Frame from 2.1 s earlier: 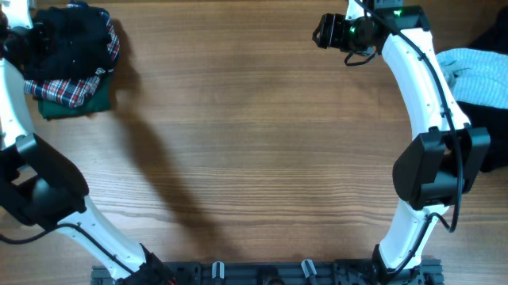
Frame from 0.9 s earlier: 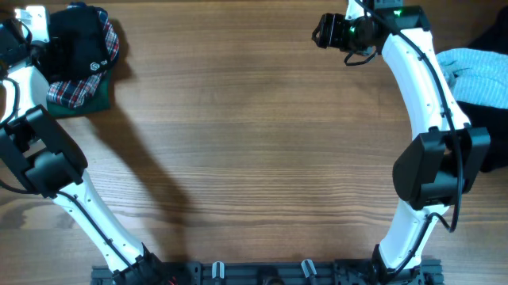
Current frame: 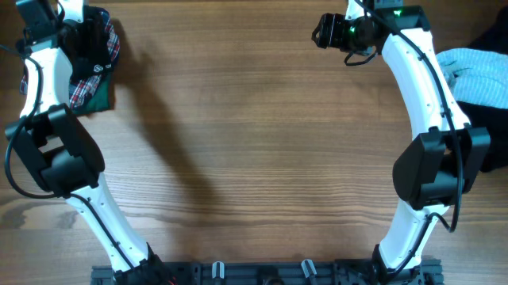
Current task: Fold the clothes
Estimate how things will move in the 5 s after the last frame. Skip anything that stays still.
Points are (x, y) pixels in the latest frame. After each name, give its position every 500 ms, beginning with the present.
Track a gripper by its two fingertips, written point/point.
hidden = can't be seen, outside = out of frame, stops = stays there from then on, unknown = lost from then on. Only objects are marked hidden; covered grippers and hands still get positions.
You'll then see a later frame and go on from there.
robot's left gripper: (87, 19)/(100, 22) (70, 41)/(82, 42) (68, 37)/(86, 37) (27, 1)/(71, 1) (108, 43)/(145, 43) (160, 59)/(194, 65) (197, 61)/(232, 78) (201, 62)/(237, 81) (193, 27)/(228, 62) (138, 74)/(186, 97) (144, 132)/(187, 146)
robot's right gripper: (314, 36)/(341, 42) (314, 36)/(341, 42) (312, 35)/(341, 41) (305, 22)/(337, 28) (363, 24)/(404, 33) (390, 33)/(437, 43) (400, 34)/(449, 44) stops

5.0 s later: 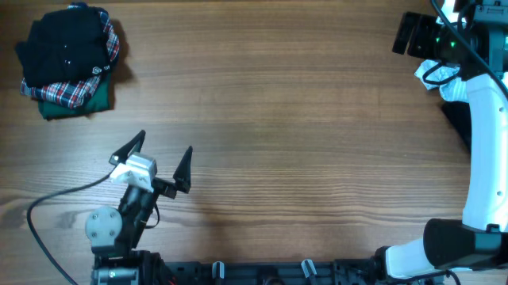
robot's left gripper: (144, 132)/(187, 146) (148, 147)/(188, 158) (145, 148)/(186, 156) (142, 148)/(183, 154) stops
robot's right gripper: (400, 34)/(450, 44) (400, 34)/(450, 44) (400, 34)/(450, 44) (400, 34)/(450, 44) (400, 34)/(450, 44) (400, 34)/(450, 44) (385, 36)/(436, 42) (396, 72)/(452, 77) (367, 114)/(418, 104) (360, 142)/(407, 132) (354, 148)/(399, 138)

